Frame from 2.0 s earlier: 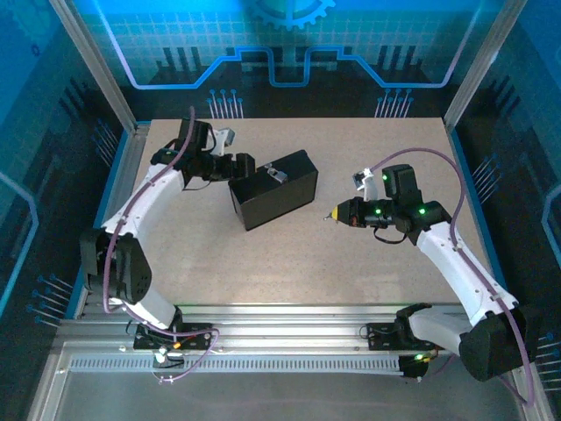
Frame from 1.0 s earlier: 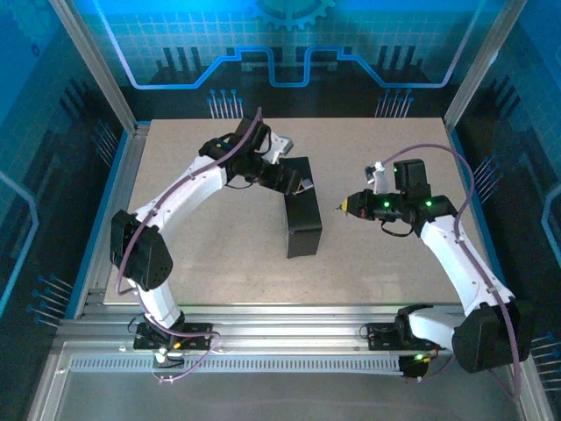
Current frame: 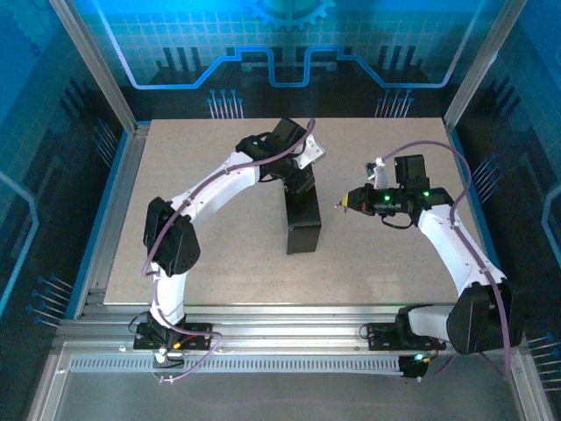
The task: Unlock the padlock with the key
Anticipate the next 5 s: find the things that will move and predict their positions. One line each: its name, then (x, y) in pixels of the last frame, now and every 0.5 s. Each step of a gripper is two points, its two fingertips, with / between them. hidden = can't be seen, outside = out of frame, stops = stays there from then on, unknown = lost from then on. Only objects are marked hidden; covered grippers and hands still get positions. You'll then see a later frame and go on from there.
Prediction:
black box with painted lid: (301, 204) (302, 203) (296, 204) (295, 205) (295, 206) (295, 206) (294, 206) (293, 206) (292, 206) stops
small keys on a ring: (340, 205) (338, 194) (330, 180) (322, 174) (315, 174) (313, 175) (310, 177) (306, 178) (304, 180) (302, 184) (300, 187)
robot's left gripper: (301, 175)/(308, 183) (307, 178)/(310, 186) (301, 178)/(304, 185) (301, 176)/(303, 183) (299, 178)/(302, 185) (298, 177)/(300, 185) (297, 178)/(299, 186) (296, 179)/(298, 187) (295, 178)/(297, 186) (295, 180)/(296, 188) (294, 188)/(294, 195)
robot's right gripper: (344, 202)/(345, 202) (342, 190)/(342, 190) (333, 176)/(333, 177) (325, 170)/(325, 170) (316, 168)/(316, 168) (315, 172)/(315, 172) (310, 173)/(310, 173) (308, 174)/(308, 174) (303, 178)/(303, 178) (313, 175)/(316, 179) (317, 179)/(319, 171)

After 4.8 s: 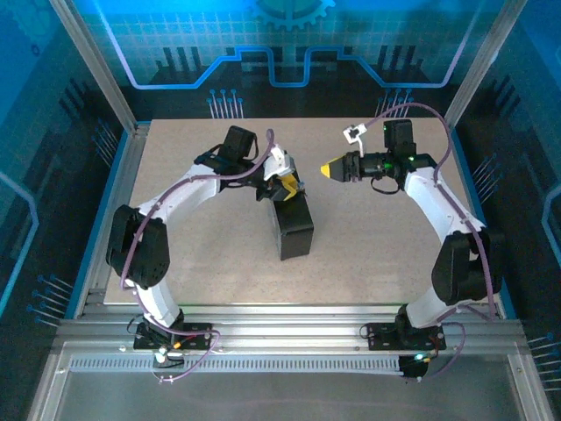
robot's right gripper: (322, 170)/(326, 167) (309, 187)/(310, 176) (305, 191)/(304, 182) (300, 189)/(299, 185) (298, 184)/(298, 184) (298, 186)/(298, 186) (297, 184)/(297, 184) (298, 186)/(298, 186) (304, 180)/(308, 187) (312, 190)/(316, 185) (303, 184)/(306, 176)

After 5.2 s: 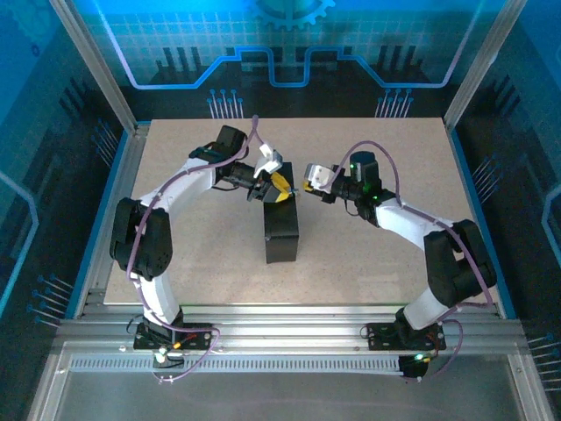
small keys on a ring: (295, 192) (294, 192) (294, 192) (293, 192) (291, 194) (291, 195) (292, 195) (292, 192) (295, 190) (296, 185) (296, 180)
robot's left gripper: (287, 189)/(287, 194) (286, 189)/(286, 195) (286, 189)/(286, 195) (286, 189)/(286, 194) (285, 188)/(285, 194) (284, 191)/(285, 197) (284, 189)/(284, 195) (284, 188)/(285, 195) (289, 188)/(291, 195) (290, 186)/(292, 194) (288, 174)/(291, 181)
robot's right gripper: (304, 182)/(306, 173) (303, 190)/(304, 180) (298, 194)/(299, 185) (295, 193)/(296, 186) (294, 189)/(294, 189) (293, 193)/(293, 193) (291, 190)/(292, 190) (292, 190)/(292, 191) (297, 190)/(297, 190) (297, 189)/(297, 189) (295, 175)/(295, 175)

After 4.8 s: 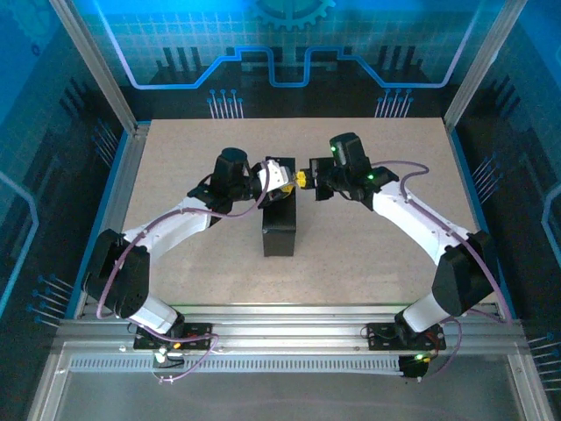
small keys on a ring: (295, 181) (296, 179) (299, 180) (301, 179) (300, 177) (300, 176) (299, 176) (299, 181) (305, 192) stops
robot's left gripper: (289, 179)/(292, 186) (297, 175)/(297, 175) (290, 169)/(292, 174) (267, 161)/(275, 169) (251, 170)/(261, 174) (252, 171)/(263, 175) (253, 173)/(263, 176) (252, 177)/(263, 180) (256, 181)/(266, 183) (255, 184)/(266, 186) (254, 186)/(265, 189)
robot's right gripper: (297, 179)/(297, 179) (284, 174)/(284, 174) (315, 162)/(316, 170) (307, 155)/(315, 155) (300, 182)/(299, 166) (295, 185)/(292, 167) (293, 181)/(292, 175) (292, 184)/(292, 180) (293, 181)/(293, 181) (299, 191)/(300, 179) (290, 197)/(288, 177)

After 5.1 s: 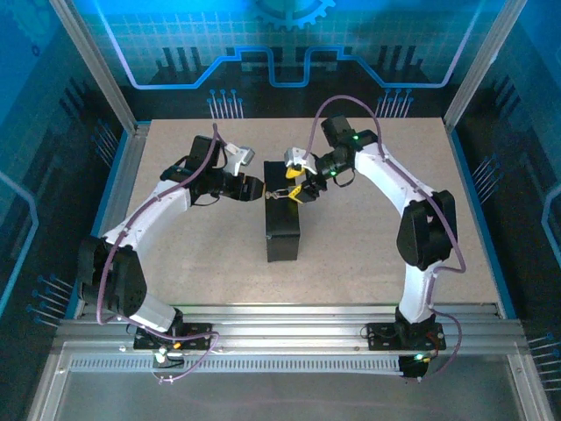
black box with painted lid: (281, 211) (284, 212) (285, 213) (280, 215) (279, 213) (277, 212) (275, 212) (269, 212) (263, 210) (263, 207) (263, 205)
silver padlock: (287, 192) (289, 193) (289, 194) (283, 196) (282, 192) (280, 189) (279, 189) (272, 190) (267, 189) stops
small keys on a ring: (304, 194) hidden hidden (299, 200) (296, 195) (292, 191) (289, 192) (282, 194) (277, 194) stops
robot's left gripper: (254, 187)/(265, 190) (253, 187)/(264, 190) (253, 186)/(264, 189) (257, 185)/(268, 187) (258, 187)/(269, 188) (257, 187)/(268, 188) (256, 186)/(268, 187) (251, 186)/(262, 184) (245, 188)/(255, 182) (247, 185)/(255, 176) (249, 182)/(257, 173)
robot's right gripper: (290, 196)/(288, 178) (295, 194)/(294, 187) (297, 195)/(296, 189) (289, 194)/(291, 192) (288, 187)/(291, 188) (285, 185)/(288, 190) (280, 183)/(283, 189) (274, 183)/(276, 190) (271, 184)/(273, 189) stops

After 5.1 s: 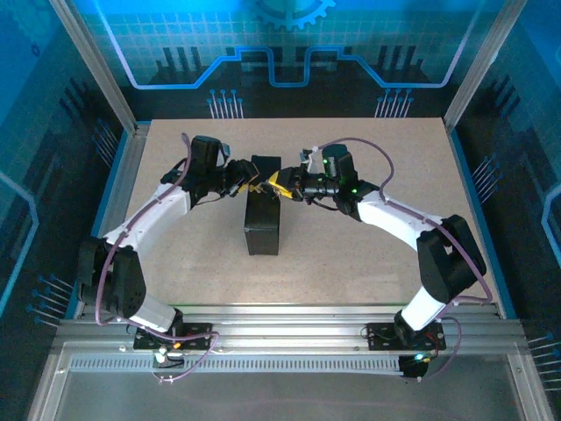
silver padlock: (266, 187) (270, 184) (275, 182) (275, 182) (275, 181) (278, 182) (280, 182) (280, 183) (280, 184) (277, 185) (273, 179)
small keys on a ring: (276, 192) (279, 188) (284, 187) (285, 187) (283, 186) (287, 183) (290, 181) (292, 184) (293, 185) hidden hidden
robot's left gripper: (249, 182)/(257, 174) (257, 166)/(266, 175) (266, 168)/(268, 182) (270, 170)/(271, 184) (273, 175)/(274, 182) (275, 175)/(275, 178) (276, 176)/(276, 177) (276, 177)/(276, 178) (267, 168)/(268, 172) (251, 163)/(255, 167) (233, 159)/(238, 160)
robot's right gripper: (271, 182)/(274, 185) (272, 176)/(274, 181) (277, 176)/(279, 181) (277, 176)/(280, 181) (275, 175)/(278, 180) (279, 173)/(284, 179) (293, 164)/(299, 167) (292, 165)/(296, 155) (284, 182)/(287, 169) (283, 184)/(284, 181) (275, 181)/(276, 178)

